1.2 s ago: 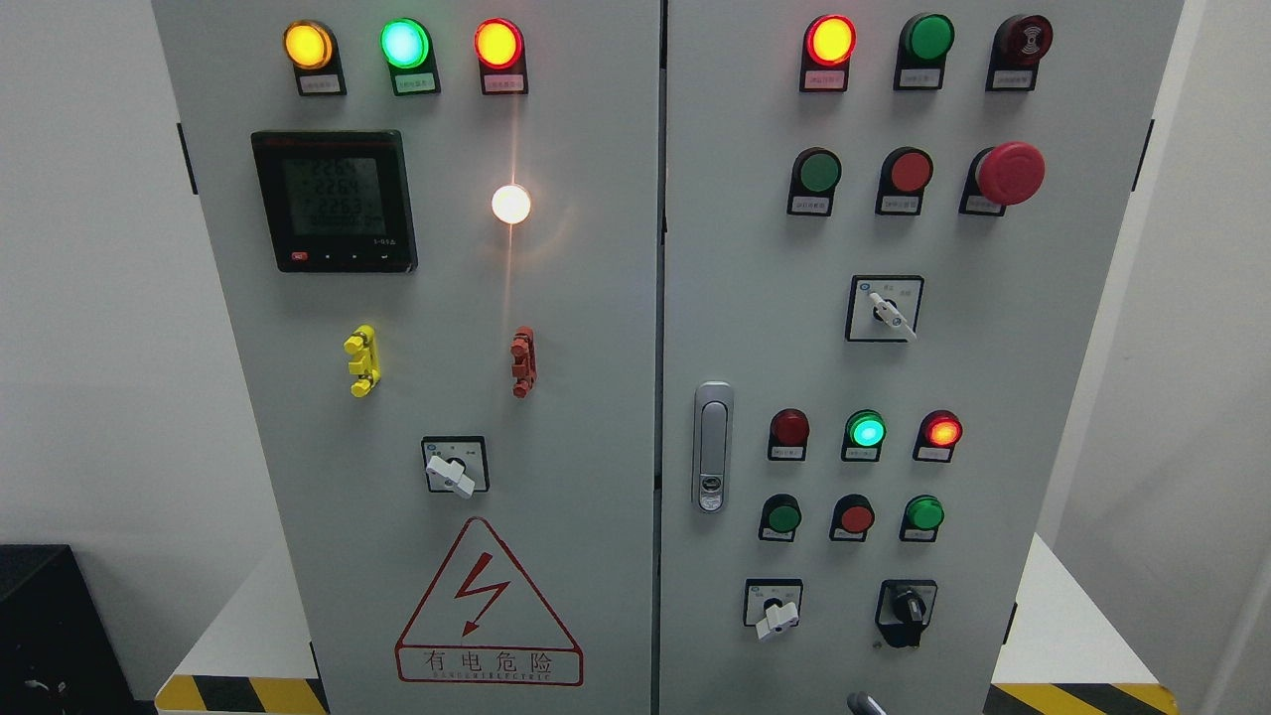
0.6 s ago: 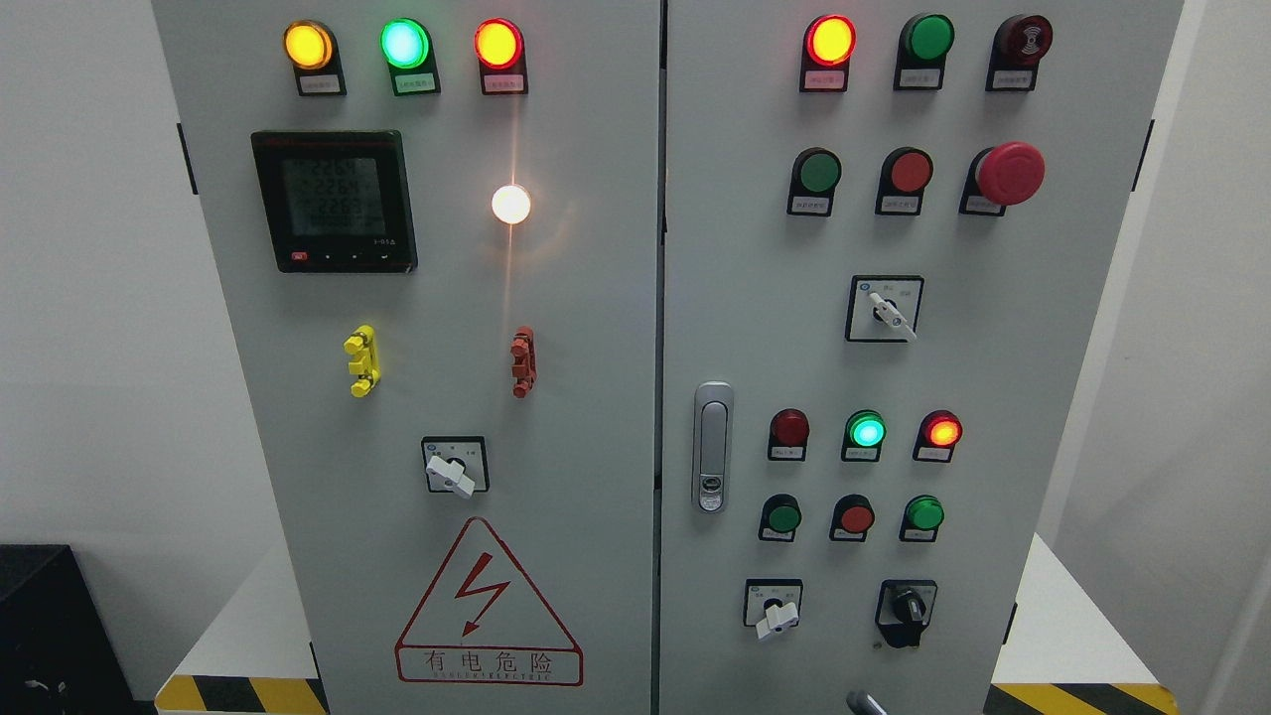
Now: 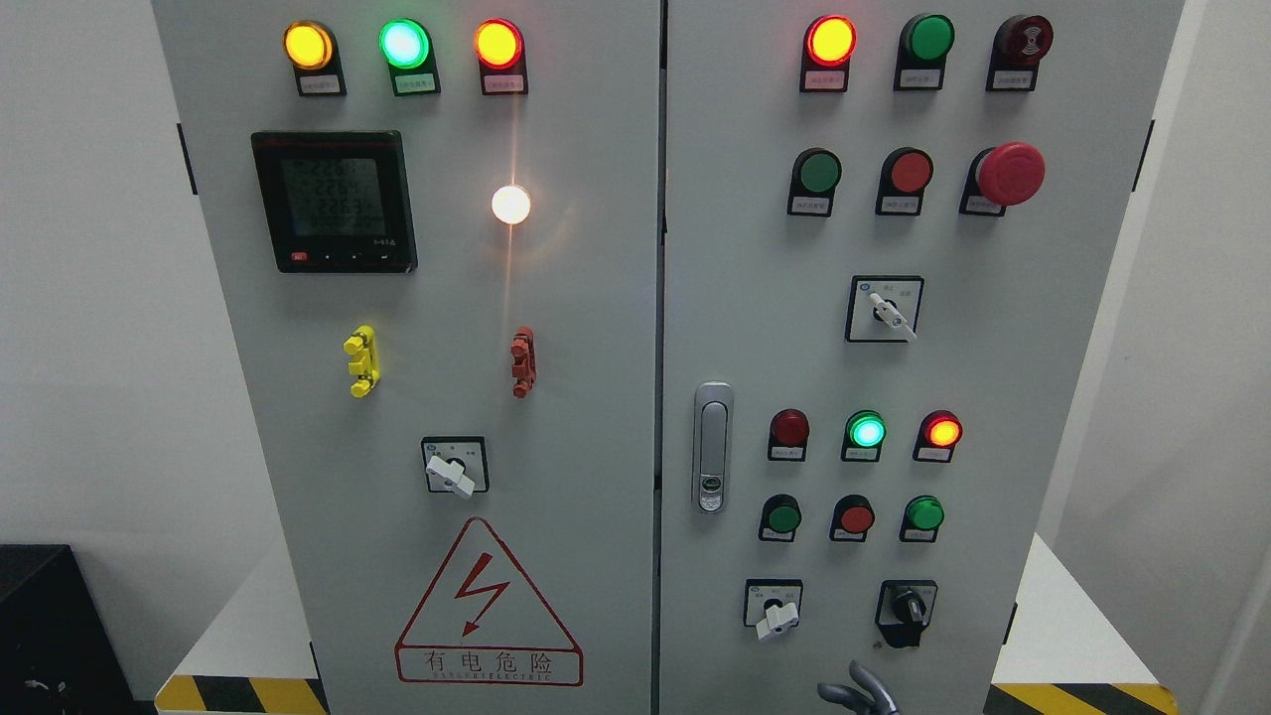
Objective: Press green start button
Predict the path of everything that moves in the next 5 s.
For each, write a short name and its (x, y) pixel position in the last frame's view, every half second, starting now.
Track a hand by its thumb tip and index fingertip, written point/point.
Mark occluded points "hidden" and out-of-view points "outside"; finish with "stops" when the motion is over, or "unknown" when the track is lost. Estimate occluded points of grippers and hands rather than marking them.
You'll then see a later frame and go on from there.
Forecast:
five-fingered robot hand: (818, 713)/(854, 665) (810, 713)/(860, 626) (796, 698)/(850, 577) (783, 669)/(835, 549) (769, 659)/(817, 541) (755, 649)/(800, 533) (742, 640)/(782, 526) stops

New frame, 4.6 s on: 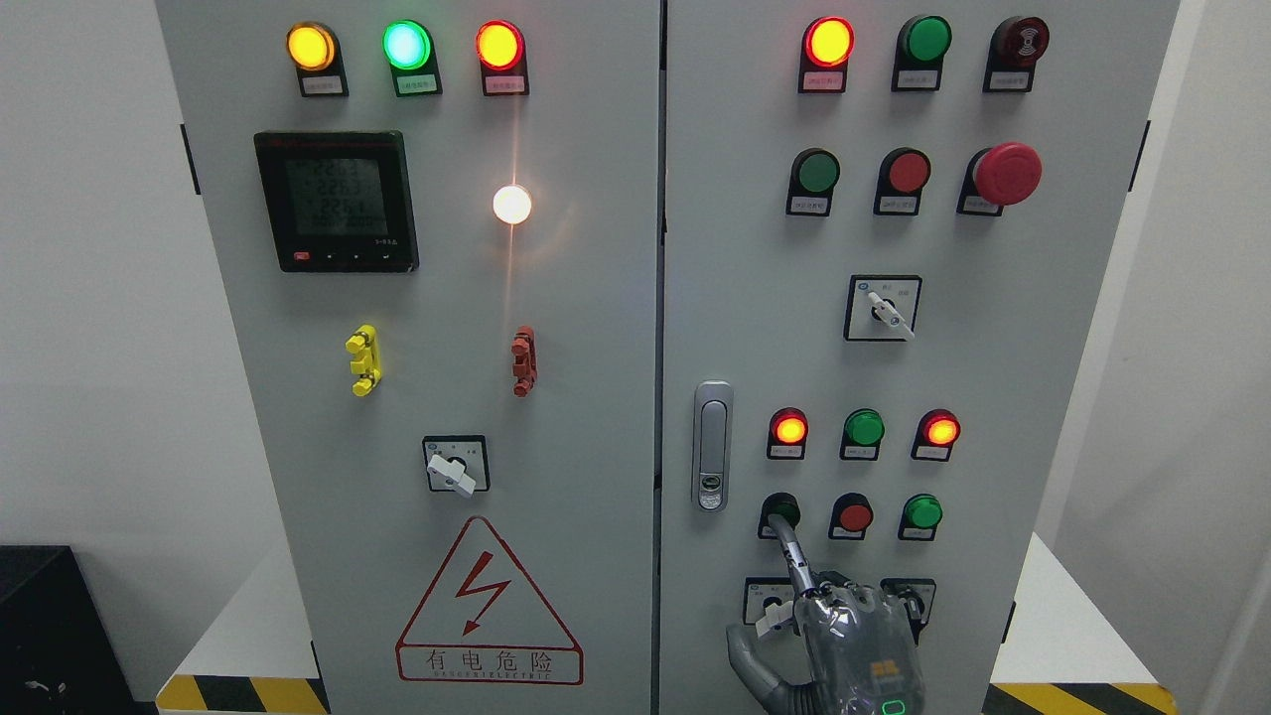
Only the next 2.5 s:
five-fingered robot hand: (735, 628)/(775, 518) (741, 631)/(782, 521) (751, 635)/(794, 525) (768, 650)/(822, 543) (784, 690)/(843, 570) (796, 713)/(850, 588)

